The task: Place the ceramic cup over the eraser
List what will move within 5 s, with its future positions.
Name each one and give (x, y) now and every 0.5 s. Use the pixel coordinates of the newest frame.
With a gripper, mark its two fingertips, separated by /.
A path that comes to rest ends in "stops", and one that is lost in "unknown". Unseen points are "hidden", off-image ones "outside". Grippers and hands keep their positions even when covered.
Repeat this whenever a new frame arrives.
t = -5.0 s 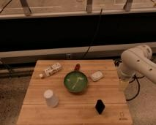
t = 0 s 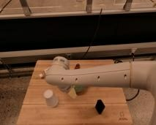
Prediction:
robot's right gripper: (73, 98)/(59, 86) (69, 101)/(54, 90) (66, 102)/(50, 92) (64, 104)/(47, 95) (62, 105)/(45, 97) (59, 102)/(41, 95) (56, 102)/(38, 95) (58, 100)/(42, 94) (59, 100)/(42, 95) (55, 100)/(44, 97) (50, 99)/(49, 98)

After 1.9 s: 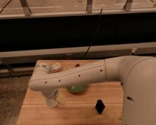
white ceramic cup: (51, 98) (51, 98) (51, 99) (51, 99) (51, 99) (52, 99) (52, 99) (54, 99) (58, 98) (61, 98) (64, 97)
robot's right gripper: (62, 105)/(45, 97) (61, 103)/(43, 95) (56, 102)/(38, 95) (58, 100)/(41, 94) (59, 100)/(42, 95) (56, 101)/(43, 97) (51, 99)/(48, 98) (51, 98)/(50, 97) (53, 96)/(52, 96) (56, 95)/(54, 95) (60, 95)/(58, 94)

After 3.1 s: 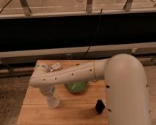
white ceramic cup: (52, 99) (55, 99) (58, 98) (61, 98) (65, 97) (68, 96) (71, 96) (74, 95) (77, 94) (81, 94) (84, 93)
robot's right gripper: (50, 99)/(49, 98) (51, 98)/(50, 97) (54, 96)/(53, 96) (57, 95)/(56, 95) (60, 95)/(59, 94) (63, 94)/(62, 93) (67, 92)/(65, 91) (73, 89)/(72, 89) (81, 91)/(80, 90) (83, 92)/(82, 91) (86, 90)/(84, 90)

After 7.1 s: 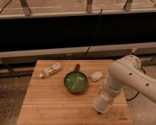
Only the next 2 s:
white ceramic cup: (102, 103) (101, 105) (100, 106) stops
robot's right gripper: (104, 99)/(103, 98) (102, 101)/(101, 100) (102, 105)/(96, 100) (108, 108)/(92, 96) (107, 108)/(92, 96)

